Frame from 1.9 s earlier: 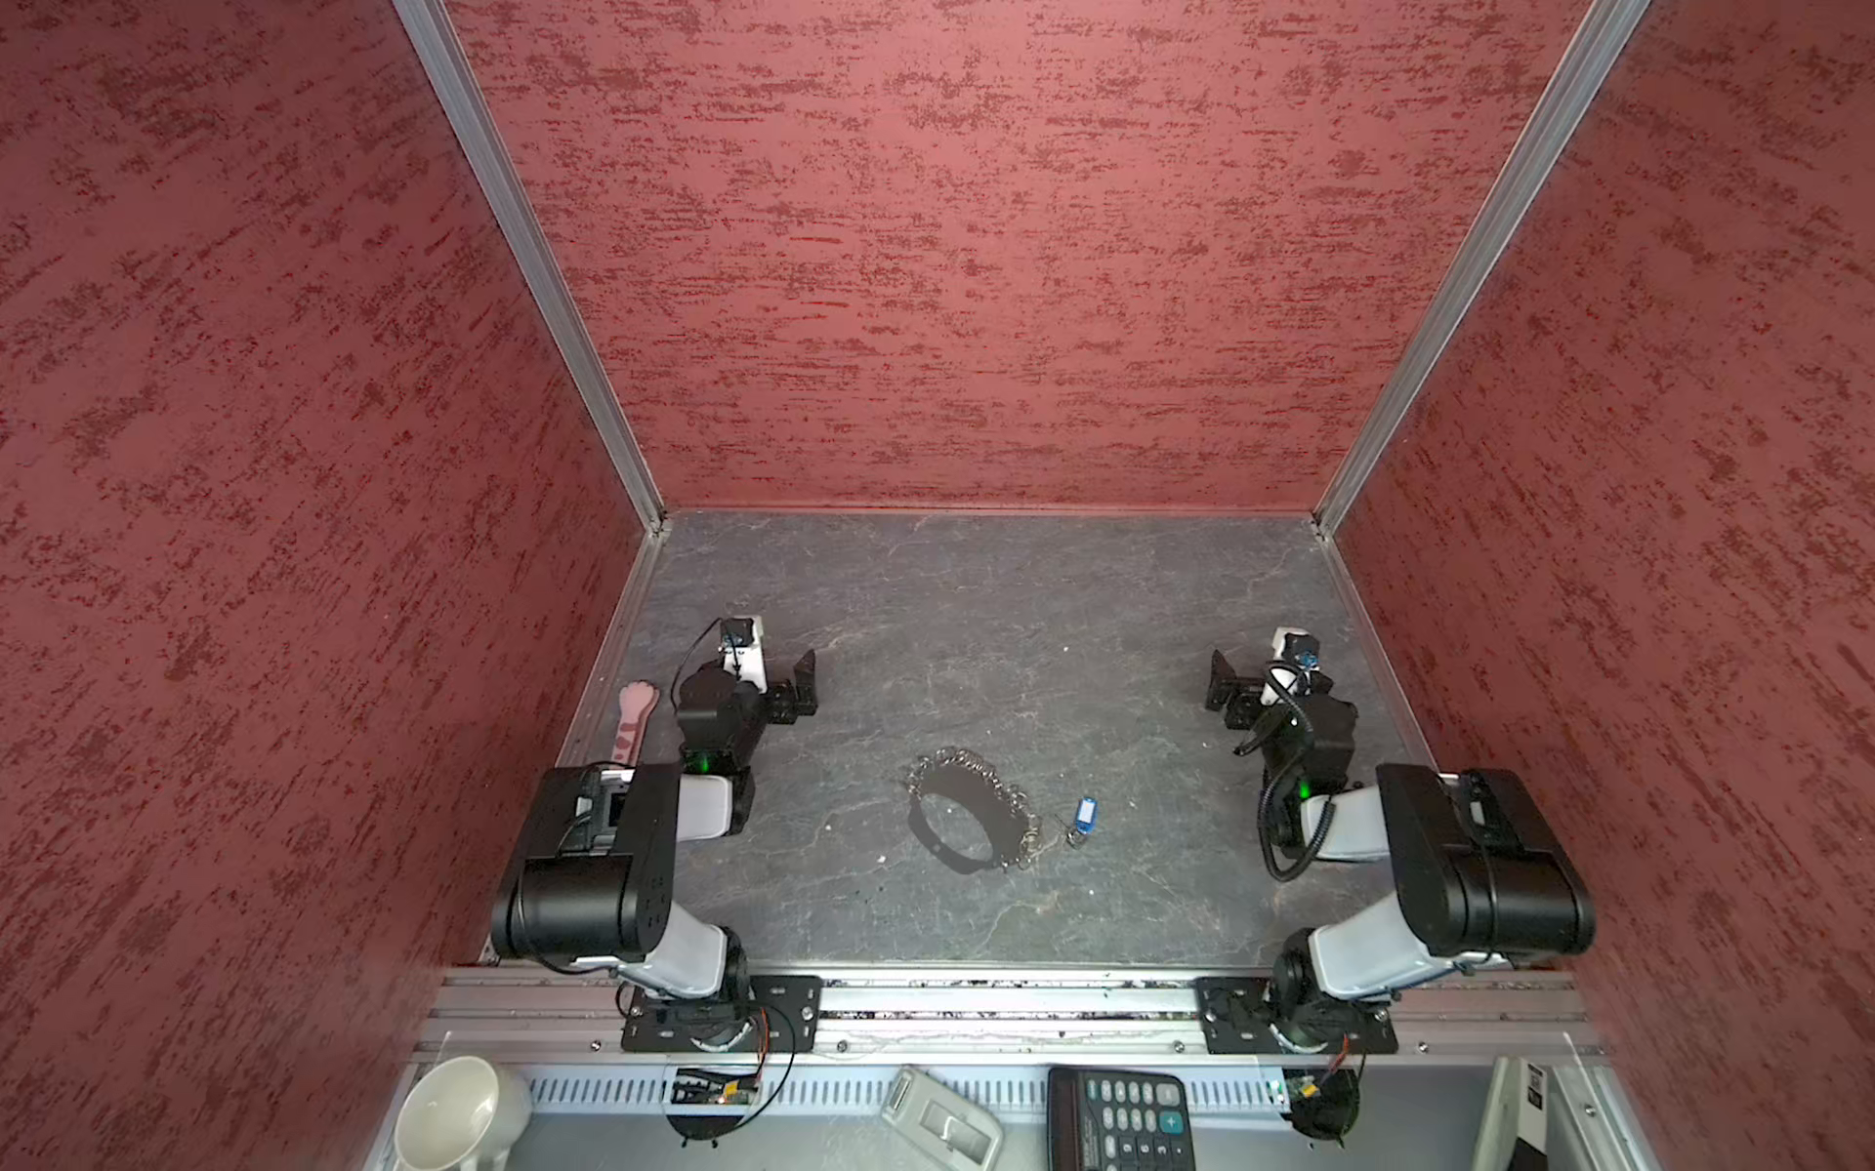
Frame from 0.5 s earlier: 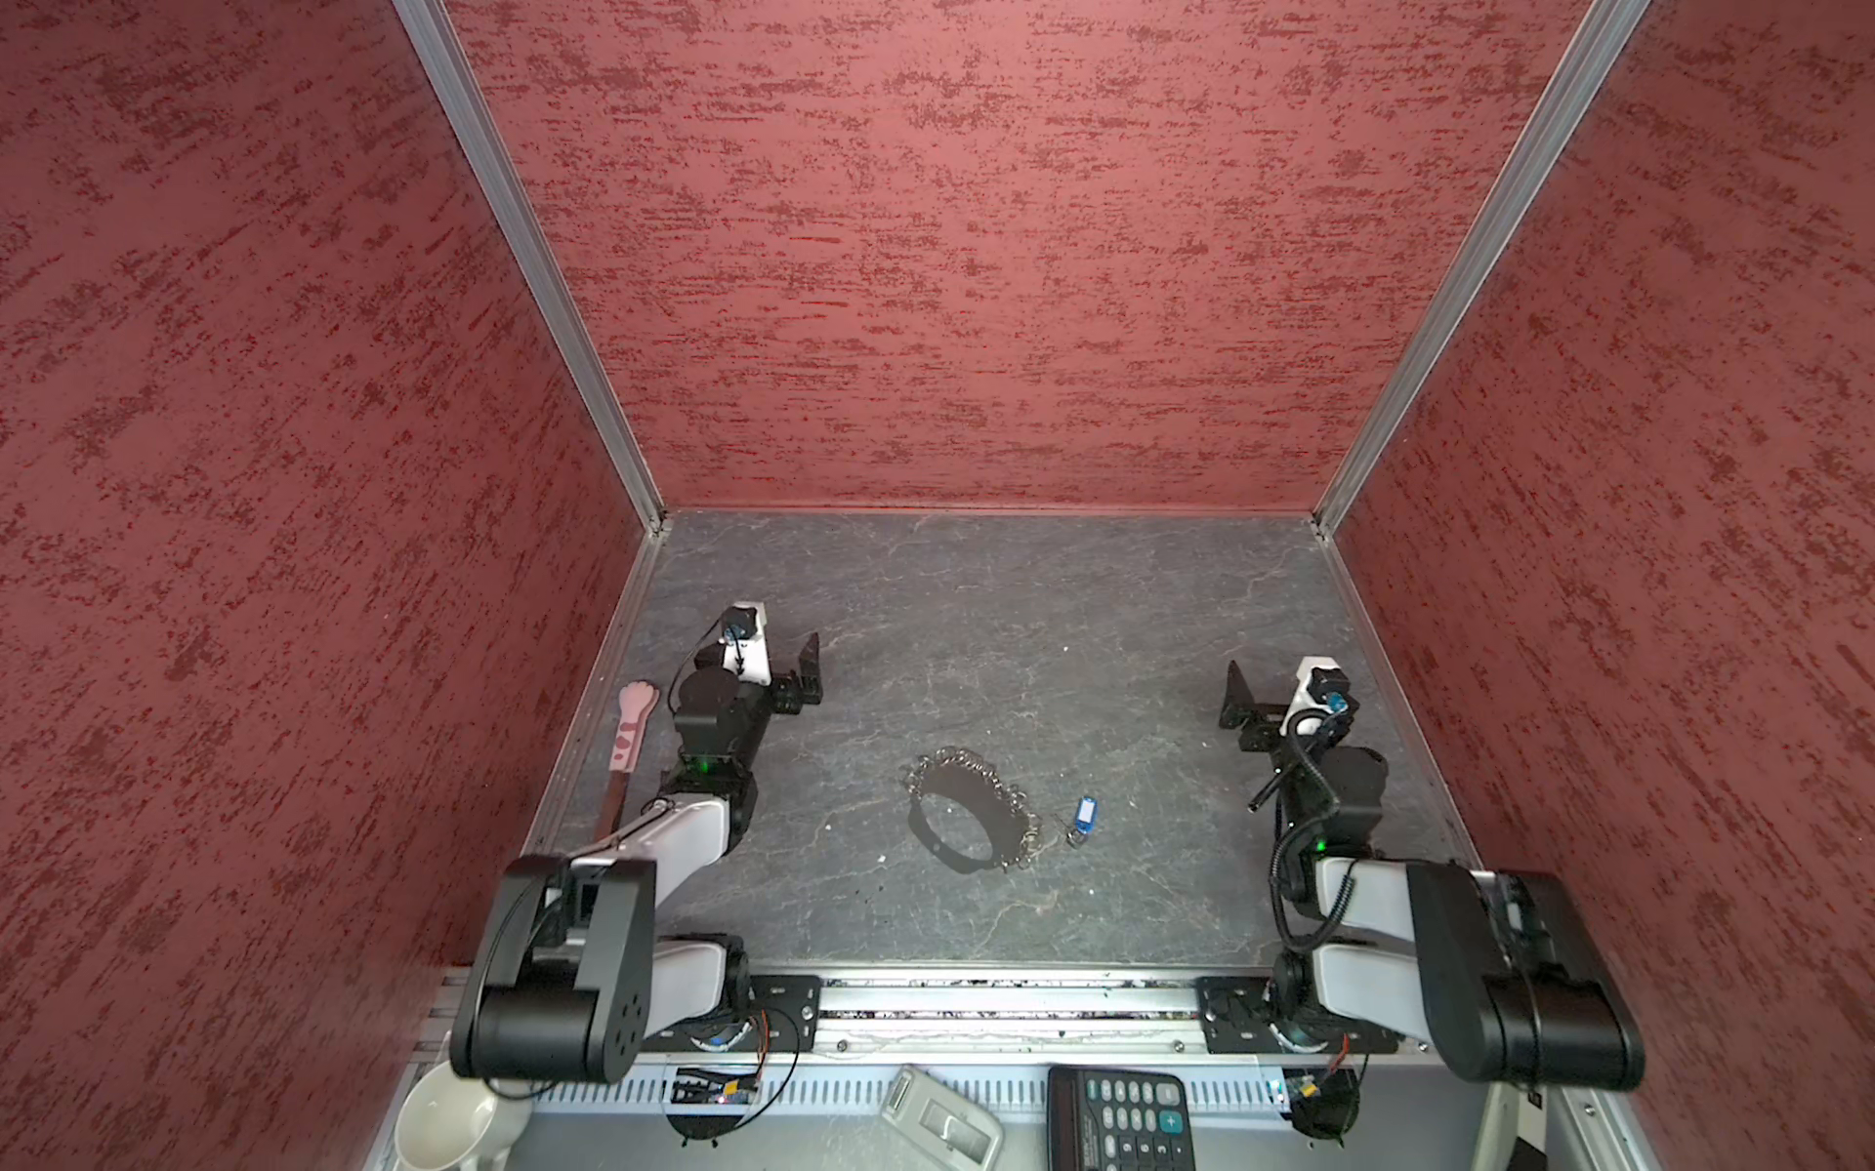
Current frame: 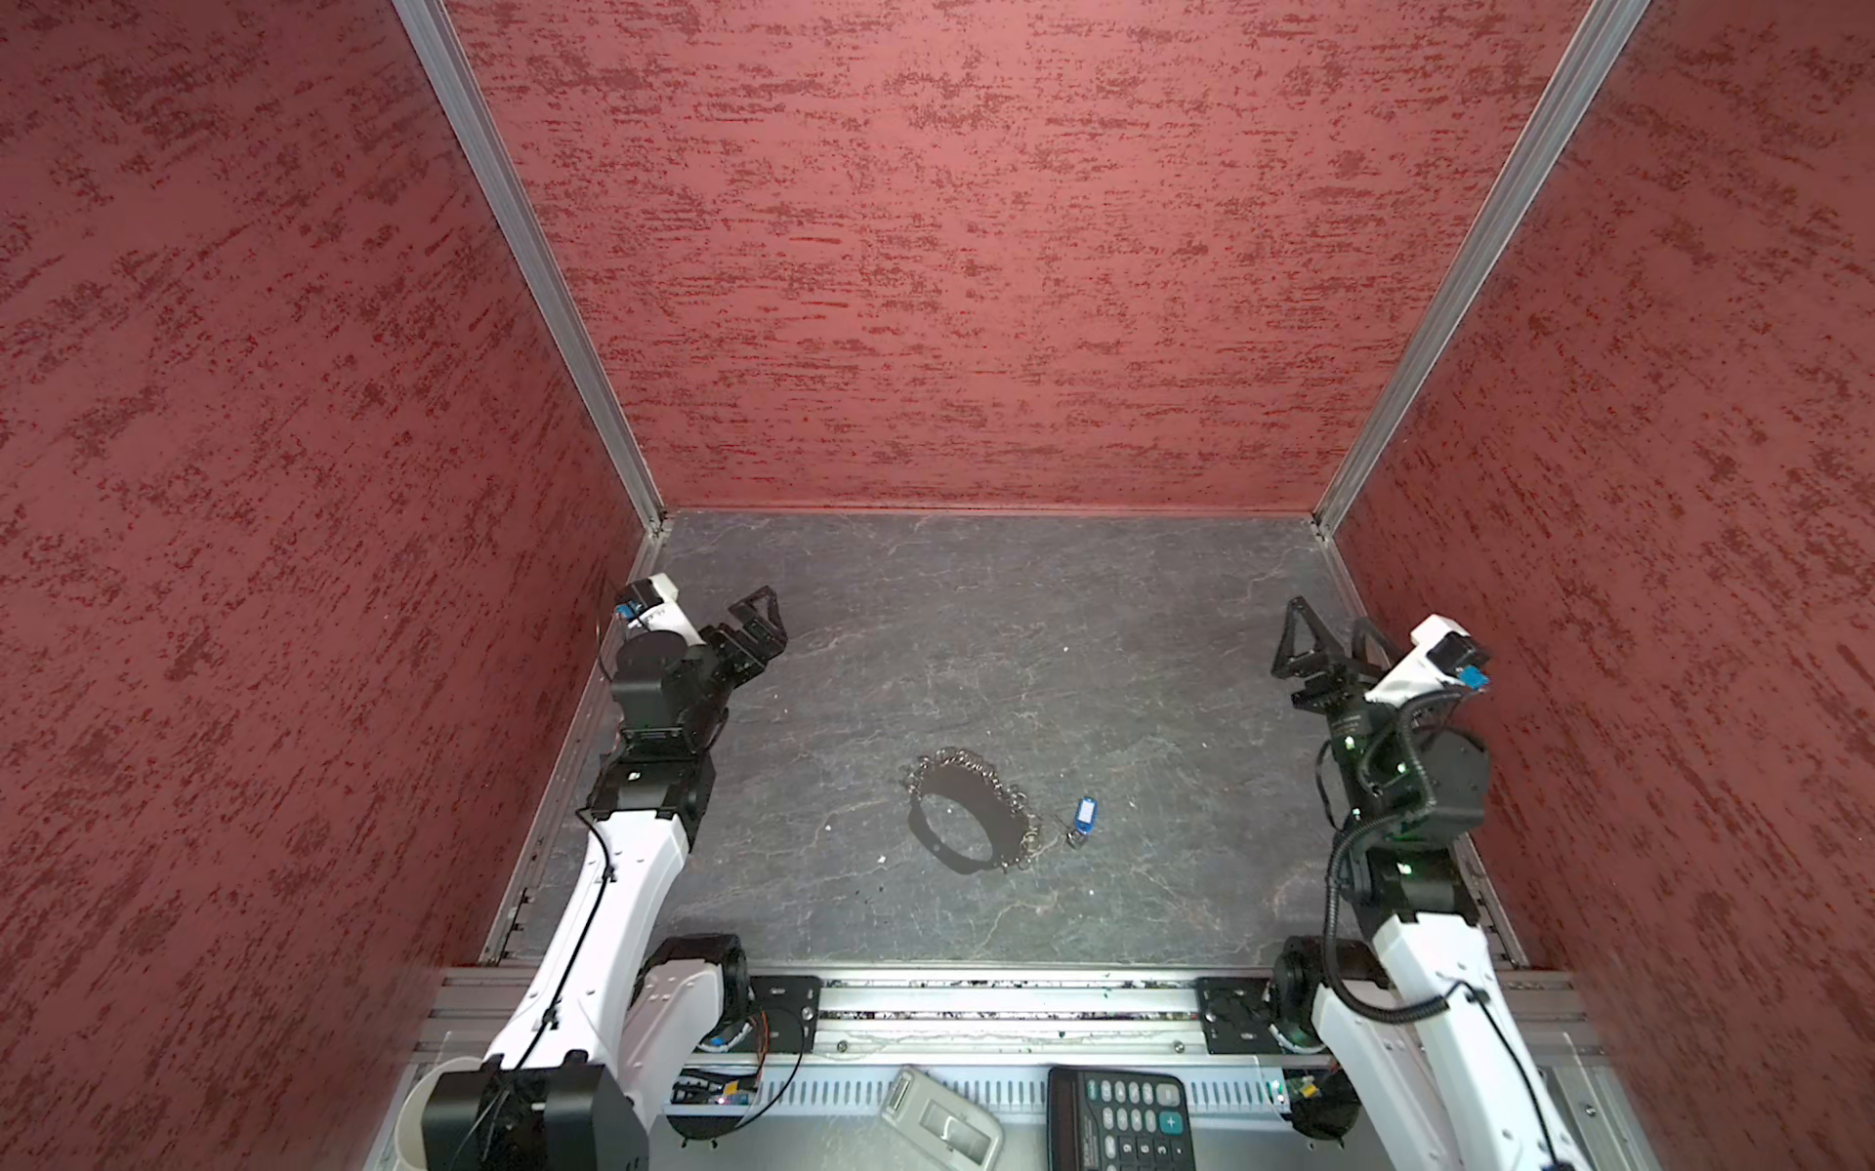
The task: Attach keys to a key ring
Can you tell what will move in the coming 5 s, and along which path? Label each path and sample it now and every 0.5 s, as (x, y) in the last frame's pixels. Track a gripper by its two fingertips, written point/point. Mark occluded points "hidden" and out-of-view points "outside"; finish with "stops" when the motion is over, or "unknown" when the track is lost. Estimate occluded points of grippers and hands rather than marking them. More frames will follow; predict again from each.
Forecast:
metal key ring plate: (970, 811) (970, 811) (970, 811) (968, 808) (947, 779) (919, 737) (920, 732) (920, 732) (920, 732) (918, 732) (940, 743)
robot's left gripper: (715, 626)/(769, 592) (829, 706)/(882, 673) (931, 808)/(1000, 800) (946, 824)/(1010, 816) (923, 747)/(979, 729) (877, 726)/(932, 702) (765, 737)/(820, 702) (755, 736)/(813, 705) (754, 742)/(813, 710) (755, 741)/(814, 709) (791, 727)/(842, 705)
robot's right gripper: (1295, 600)/(1358, 617) (1221, 646)/(1270, 675) (1142, 693)/(1187, 719) (1104, 713)/(1147, 733) (1096, 716)/(1141, 734) (1059, 720)/(1097, 730) (935, 727)/(961, 726) (907, 753)/(925, 751) (910, 772)/(920, 770) (914, 776)/(914, 776) (932, 723)/(932, 723)

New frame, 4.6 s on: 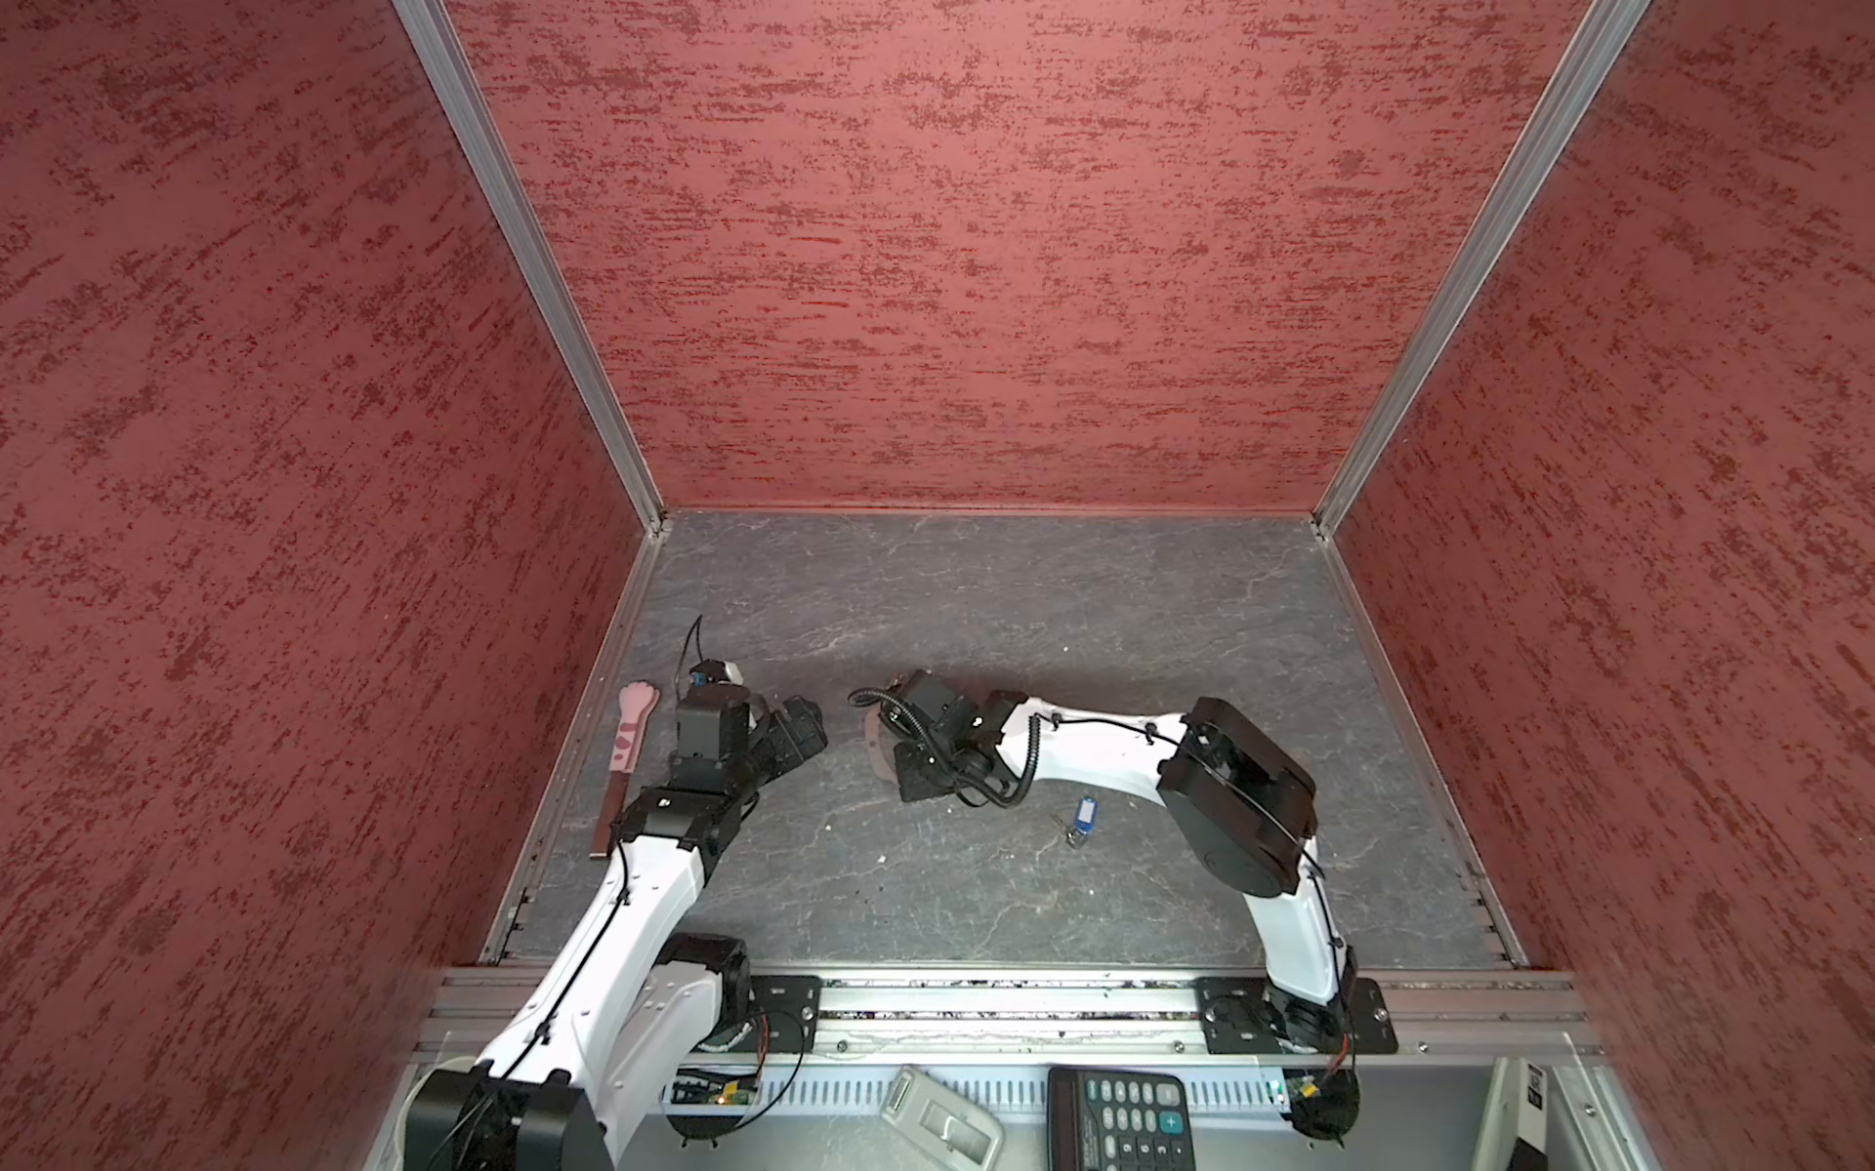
metal key ring plate: (917, 732) (945, 745) (973, 759) (991, 777) (994, 802) (994, 818) (991, 820) (990, 826) (995, 821) (991, 831) (989, 837)
robot's left gripper: (756, 742)/(815, 710) (819, 717)/(868, 703) (905, 667)/(951, 683) (940, 708)/(969, 745) (970, 734)/(982, 763) (985, 761)/(990, 782) (987, 773)/(989, 783) (987, 785)/(987, 786) (995, 790)/(995, 790) stops
robot's right gripper: (914, 776)/(914, 776) (943, 713)/(943, 713) (1000, 701)/(1000, 701) (1015, 723)/(1015, 723) (1002, 733)/(1002, 733) (983, 754)/(983, 754) (977, 765)/(977, 765) (976, 775)/(976, 775) (1002, 771)/(1017, 729) (1013, 785)/(1019, 765) (998, 796)/(1000, 786)

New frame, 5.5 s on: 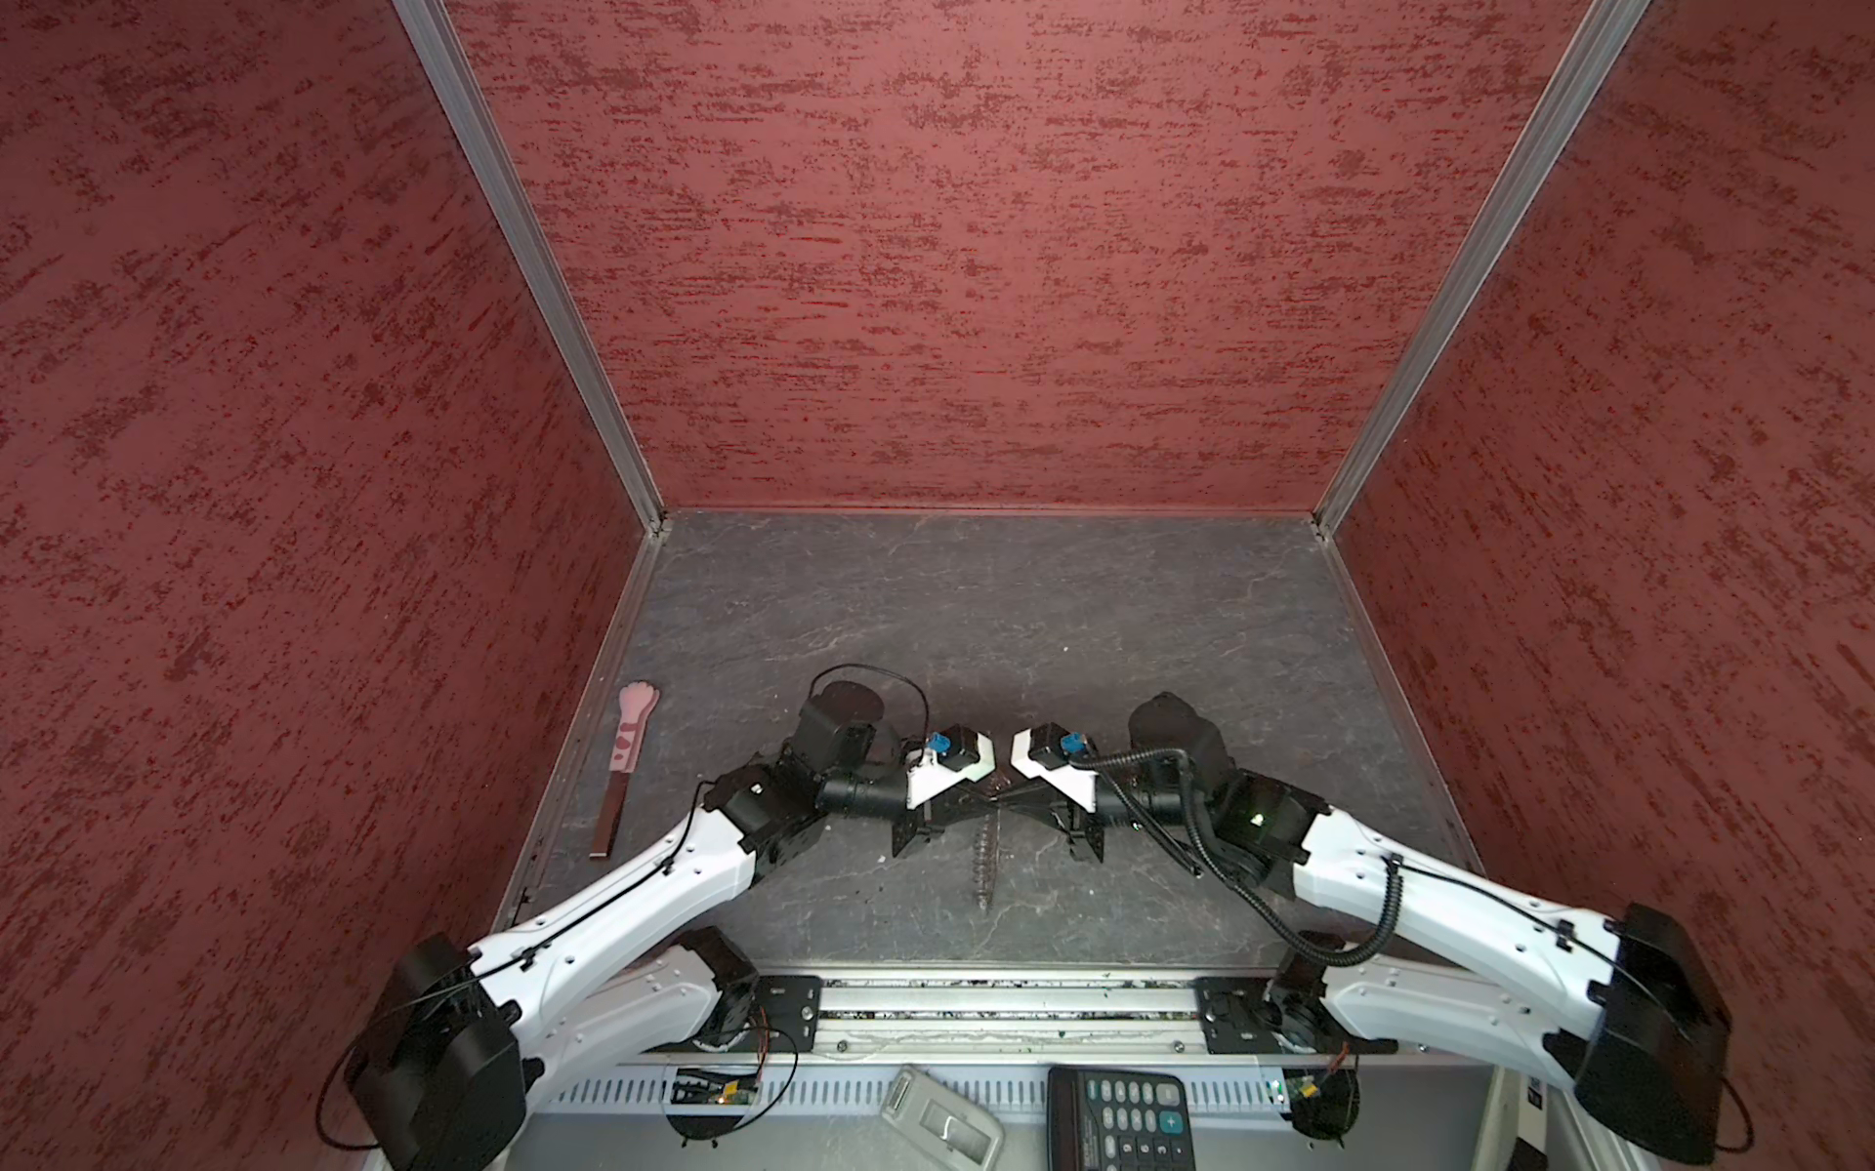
robot's right gripper: (997, 799)/(997, 799) (1013, 783)/(1013, 783) (1001, 797)/(1001, 797) (998, 796)/(998, 796) (995, 798)/(995, 798) (998, 798)/(999, 785) (1019, 783)/(1028, 749) (1039, 731)/(1063, 711) (1066, 773)/(1088, 770) (1072, 821)/(1093, 823) (1061, 827)/(1088, 829)

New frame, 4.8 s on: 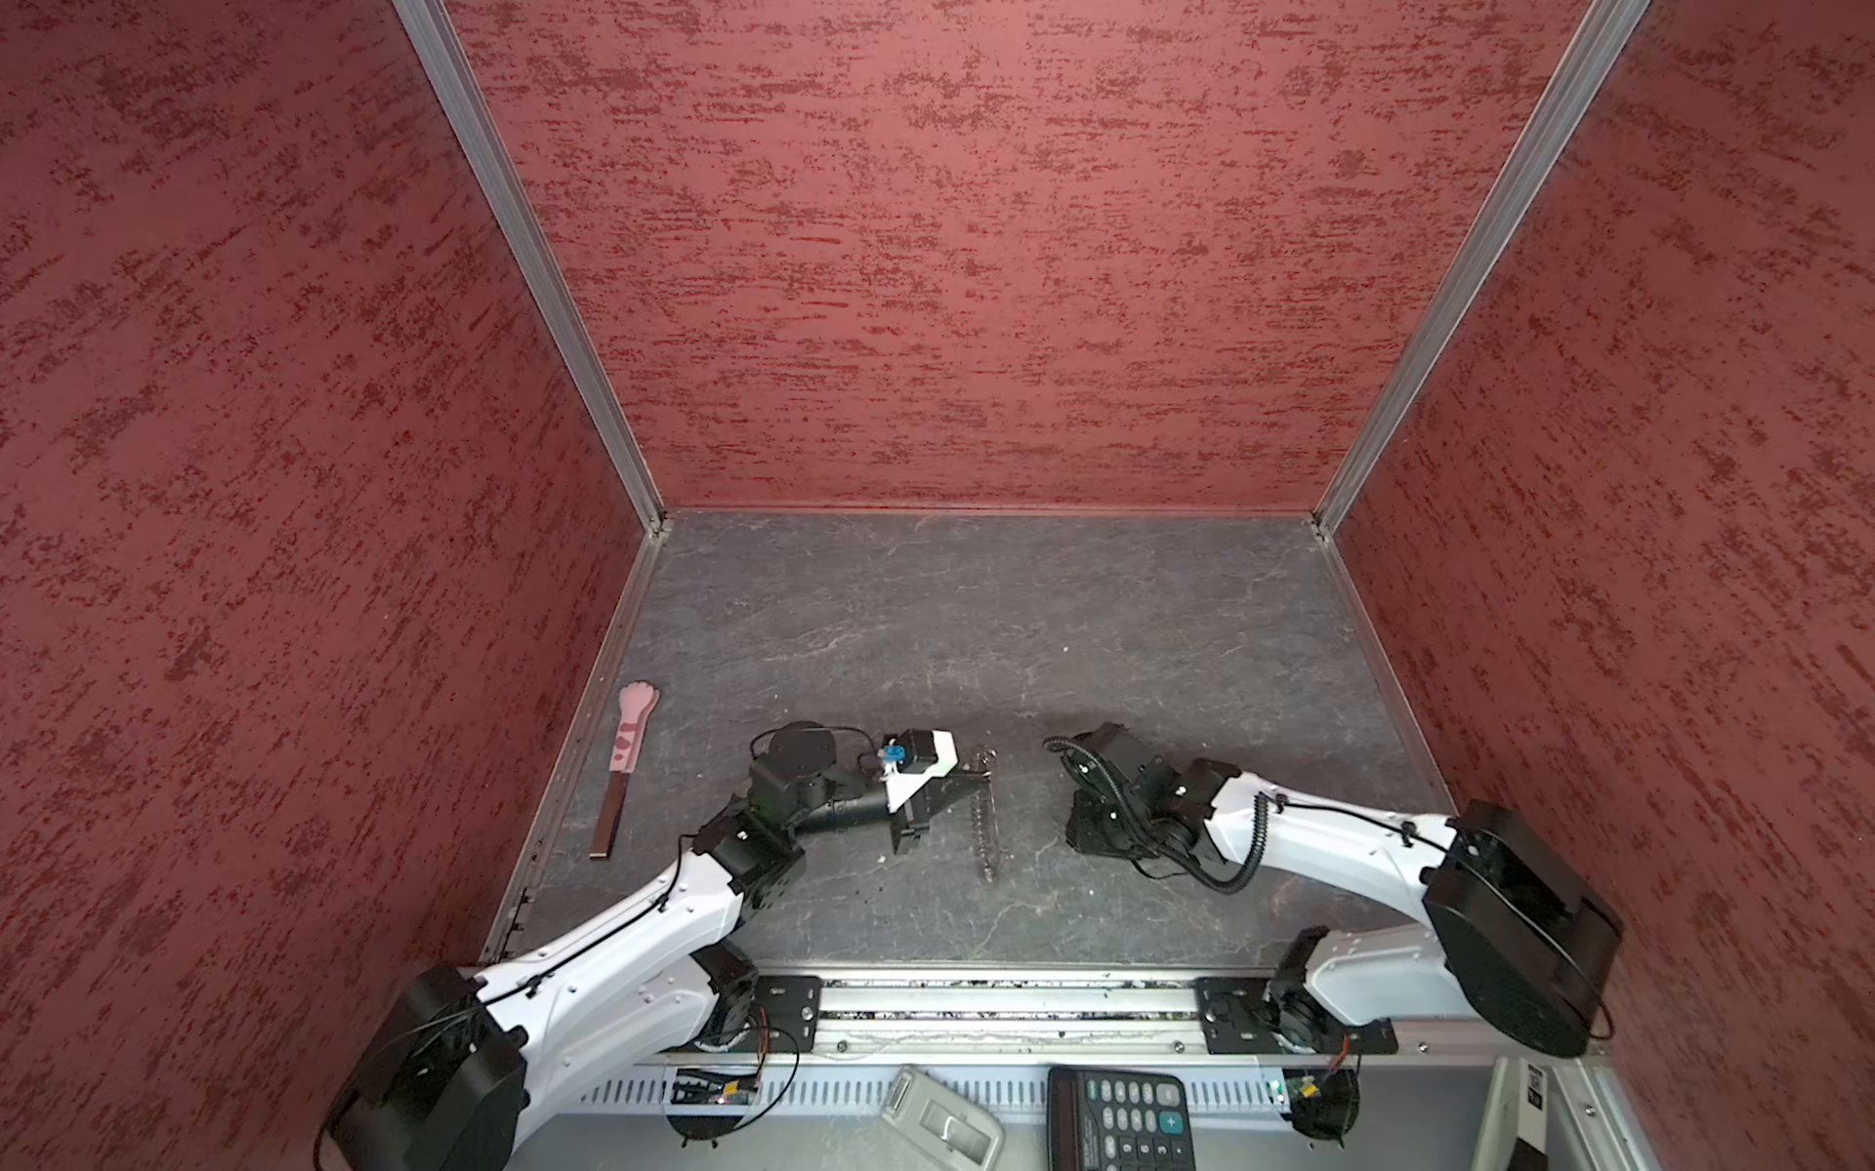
robot's right gripper: (1067, 831)/(1091, 834) (1060, 826)/(1085, 827) (1069, 826)/(1086, 826) (1072, 826)/(1089, 825) (1077, 824)/(1082, 824) (1074, 806)/(1074, 806) (1066, 803)/(1066, 803) (1072, 822)/(1072, 822) stops

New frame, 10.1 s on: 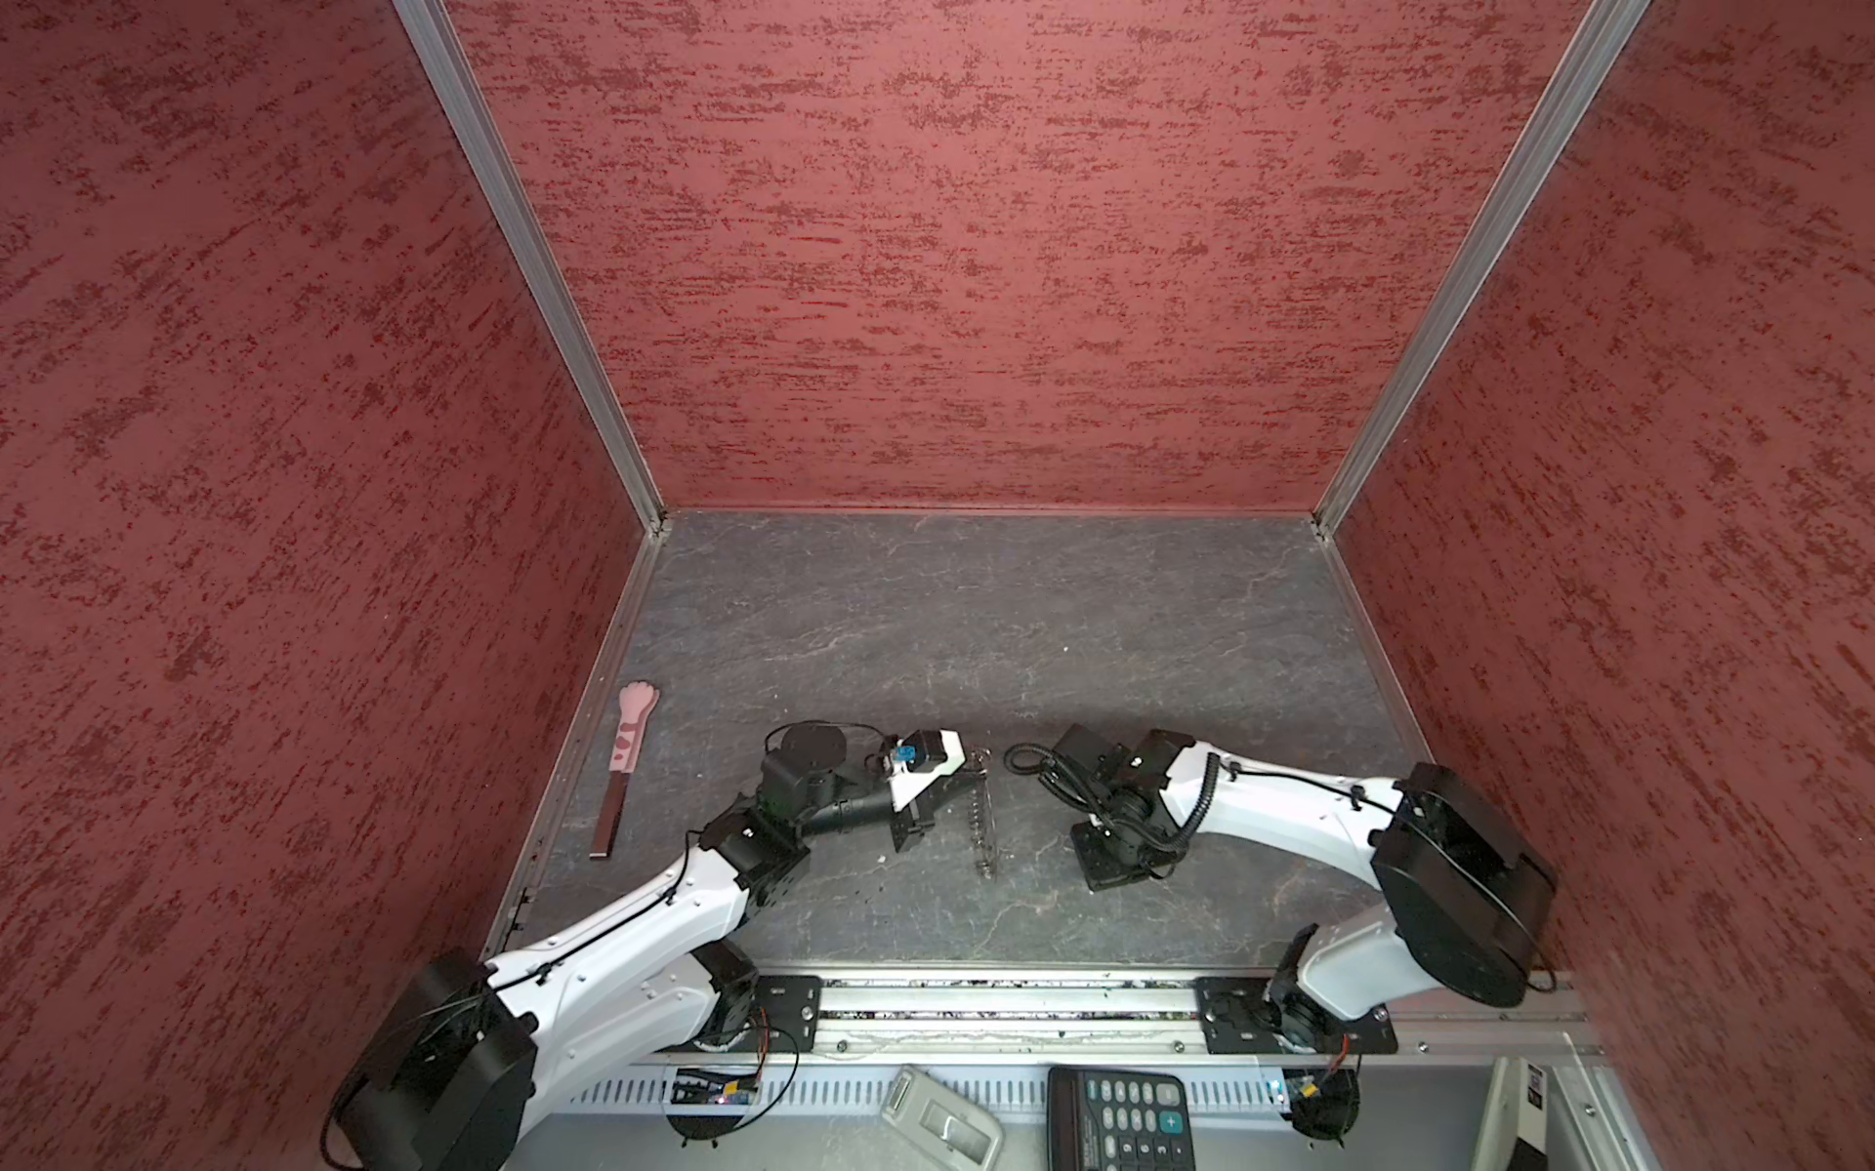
metal key ring plate: (984, 814) (984, 814) (984, 814) (984, 814) (984, 814) (984, 814) (984, 817) (990, 831) (993, 843) stops
key with blue tag: hidden hidden (1087, 849) (1087, 848) (1087, 846) (1087, 846) hidden (1060, 744) (1040, 755) (1022, 790) (1018, 800)
robot's left gripper: (984, 778)/(984, 778) (983, 778)/(983, 778) (983, 778)/(983, 778) (983, 778)/(983, 778) (983, 778)/(983, 778) (984, 778)/(984, 778) (986, 778)/(986, 778) (996, 795)/(996, 795) (997, 810)/(997, 810) stops
robot's right gripper: (1105, 879)/(1105, 879) (1100, 880)/(1111, 877) (1094, 854)/(1108, 852) (1100, 865)/(1112, 863) (1097, 862)/(1102, 861) (1102, 861)/(1103, 861) (1097, 789)/(1097, 789) (1067, 733)/(1068, 732) (1041, 751)/(1041, 750) (1023, 777)/(1023, 776) (1020, 797)/(1020, 796)

